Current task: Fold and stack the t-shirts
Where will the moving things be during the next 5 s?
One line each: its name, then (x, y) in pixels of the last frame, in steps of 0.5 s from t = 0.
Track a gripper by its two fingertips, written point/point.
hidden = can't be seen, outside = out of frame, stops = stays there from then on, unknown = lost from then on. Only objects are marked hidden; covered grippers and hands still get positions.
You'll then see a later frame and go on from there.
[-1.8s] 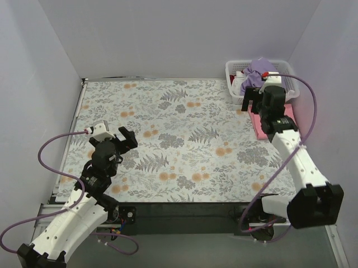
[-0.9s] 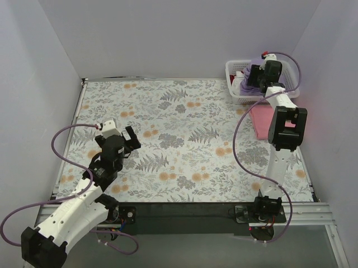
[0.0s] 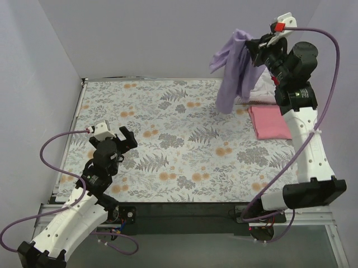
purple t-shirt: (235, 69) (191, 127) (211, 112) (198, 123) (180, 137) (178, 139) (178, 139) (172, 143) (174, 157) (175, 160) (175, 160)
robot's left gripper: (112, 138)/(132, 132) (110, 138)/(130, 131) (109, 138)/(129, 131) (109, 138)/(129, 131) (118, 140)/(138, 135) (119, 141)/(140, 136) (119, 140)/(139, 136) (112, 138)/(133, 132) (119, 141)/(139, 135) (145, 136)/(164, 132) (162, 146)/(177, 144)
robot's right gripper: (248, 41)/(248, 41) (201, 97)/(201, 97) (210, 82)/(210, 82) (161, 126)/(169, 118) (204, 133)/(214, 130) (198, 138)/(204, 136) (184, 122)/(184, 122) (161, 155)/(161, 155) (203, 193)/(205, 191) (205, 169)/(215, 165) (206, 157)/(215, 156)

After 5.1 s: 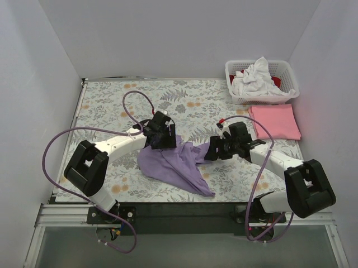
purple t-shirt: (175, 160) (172, 153) (173, 142) (170, 140) stops
robot's left gripper: (164, 147)/(175, 146) (155, 121)/(156, 121) (118, 119)/(121, 117) (114, 144)/(127, 135) (125, 141)/(140, 136) stops
robot's right gripper: (205, 158)/(214, 157) (205, 135)/(205, 135) (223, 112)/(230, 111) (212, 136)/(221, 134) (200, 136)/(208, 134) (195, 135)/(200, 134) (201, 134)/(201, 134) (208, 140)/(213, 138) (219, 146)/(225, 144) (204, 132)/(209, 129) (200, 134)/(205, 132)

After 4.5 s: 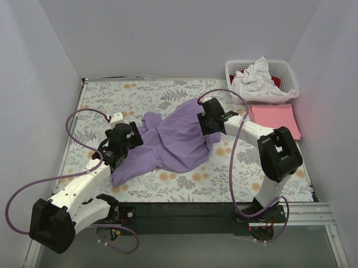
purple t-shirt: (168, 141) (168, 141) (169, 141) (179, 144) (183, 145) (182, 144) (180, 143) (182, 156) (183, 164) stops
robot's left gripper: (124, 140)/(138, 136) (124, 140)/(138, 136) (124, 140)/(139, 136) (124, 140)/(139, 136) (125, 141)/(140, 137) (133, 141)/(143, 137) (128, 130)/(136, 126) (118, 144)/(125, 140) (110, 157)/(118, 151) (117, 138)/(122, 134) (110, 143)/(114, 140)
robot's right gripper: (203, 132)/(209, 129) (200, 134)/(205, 132) (207, 132)/(207, 132) (232, 140)/(232, 140) (243, 153)/(248, 153) (219, 145)/(223, 144) (217, 134)/(221, 134) (220, 140)/(225, 140) (230, 161)/(237, 162) (216, 129)/(220, 130) (222, 135)/(225, 136)

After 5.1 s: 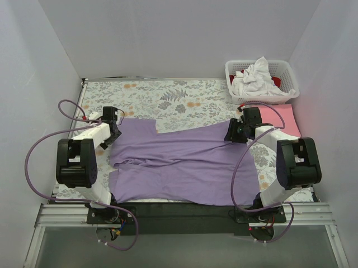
purple t-shirt: (183, 164) (183, 164) (183, 164) (183, 164) (183, 164) (183, 164) (183, 164) (183, 164) (183, 164) (182, 156) (178, 127)
robot's left gripper: (105, 146)/(113, 138) (111, 129)/(122, 121) (115, 125)/(124, 119) (116, 124)/(125, 119) (120, 123)/(124, 121) (121, 126)/(122, 125) (120, 130)/(121, 129) (121, 130)/(122, 129) (121, 130)/(122, 129) (121, 130)/(122, 129) (119, 126)/(120, 125)
robot's right gripper: (225, 139)/(232, 140) (224, 139)/(234, 140) (224, 141)/(235, 142) (224, 141)/(235, 142) (224, 141)/(234, 141) (226, 136)/(236, 136) (230, 121)/(236, 121) (229, 120)/(235, 119) (229, 120)/(235, 119) (230, 121)/(235, 120) (231, 120)/(231, 120)

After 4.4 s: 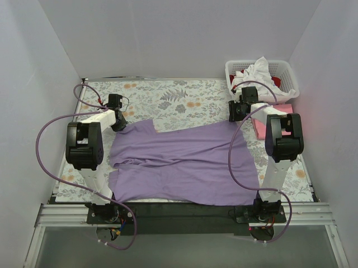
purple t-shirt: (183, 164) (179, 135) (175, 106) (153, 79) (145, 105) (154, 132) (175, 152) (176, 151) (177, 150) (177, 154) (177, 156)
robot's left gripper: (121, 130)/(122, 129) (121, 130)/(122, 129) (102, 73)/(103, 72) (50, 43)/(51, 42) (5, 46)/(7, 45) (58, 35)/(60, 34) (113, 94)/(114, 94) (118, 97)/(119, 96) (113, 101)/(114, 100) (112, 118)/(113, 117) (112, 128)/(113, 127)
robot's right gripper: (230, 120)/(235, 120) (233, 121)/(233, 121) (231, 81)/(231, 81) (254, 66)/(254, 66) (274, 85)/(274, 85) (259, 79)/(259, 79) (238, 102)/(238, 102) (237, 104)/(237, 104) (238, 106)/(238, 106) (240, 110)/(240, 110) (241, 117)/(241, 117)

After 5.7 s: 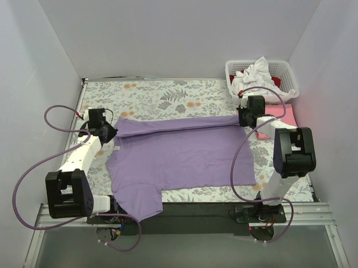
robot's left gripper: (113, 134)/(114, 134) (114, 142)/(115, 141) (114, 145)/(116, 144) (111, 149)/(117, 143) (112, 149)/(118, 142) (114, 134)/(120, 128) (116, 125)/(122, 119) (117, 125)/(118, 124) (113, 127)/(114, 127) (113, 138)/(115, 136) (109, 144)/(117, 136)
robot's right gripper: (242, 121)/(242, 121) (240, 126)/(244, 125) (236, 114)/(244, 114) (229, 121)/(234, 121) (235, 129)/(240, 129) (233, 117)/(237, 117) (231, 120)/(235, 121) (232, 119)/(236, 120) (232, 119)/(236, 120) (232, 118)/(236, 119) (227, 114)/(232, 114)

